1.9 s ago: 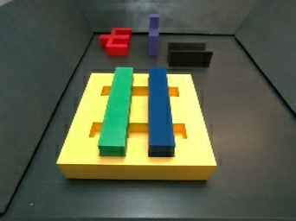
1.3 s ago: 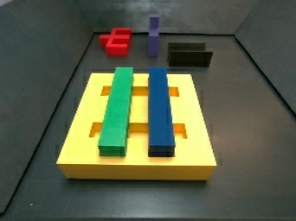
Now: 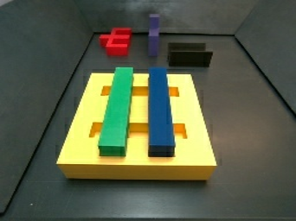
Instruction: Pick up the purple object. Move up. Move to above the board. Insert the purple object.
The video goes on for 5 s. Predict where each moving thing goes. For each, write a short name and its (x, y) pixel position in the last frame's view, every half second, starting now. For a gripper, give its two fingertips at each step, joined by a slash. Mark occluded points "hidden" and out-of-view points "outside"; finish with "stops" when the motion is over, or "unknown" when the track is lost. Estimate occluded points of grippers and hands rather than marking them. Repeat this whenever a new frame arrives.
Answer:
robot gripper: outside outside outside (161, 6)/(160, 0) (161, 11)/(160, 4) (159, 24)/(159, 15) (157, 31)/(157, 21) (156, 31)/(156, 21) (154, 30)/(154, 20) (155, 28)/(154, 22) (156, 27)/(155, 23)

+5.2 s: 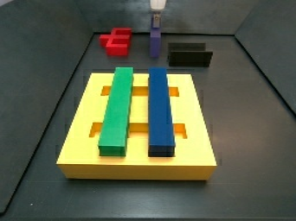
purple three-legged block: (155, 36) (156, 36) (158, 21) hidden hidden hidden (178, 2) (176, 1) (171, 0) (143, 0) (156, 7)
robot gripper: (156, 27)/(156, 23) (157, 28)/(156, 24) (158, 11)/(158, 7) outside outside outside outside outside outside outside outside

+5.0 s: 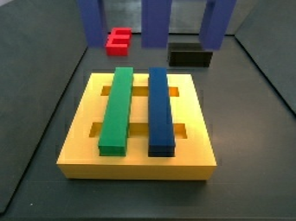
purple three-legged block: (156, 7) (158, 59) (144, 77) (140, 83) (138, 86) (137, 90) (137, 92) (138, 93) (138, 104) (137, 110) (137, 111)
robot gripper: outside (179, 41)/(142, 41) (160, 65)/(129, 65) (157, 71)/(124, 71) (155, 75)/(123, 75) (153, 79)/(122, 80) (153, 82)/(122, 82) (155, 83)/(124, 83) (154, 94)/(124, 95) (153, 101)/(123, 102) (153, 102)/(124, 103)

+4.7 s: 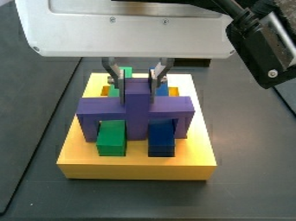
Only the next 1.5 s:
robot gripper: (152, 103)/(123, 104) (154, 102)/(124, 102) (154, 105)/(126, 105) (155, 109)/(127, 109)

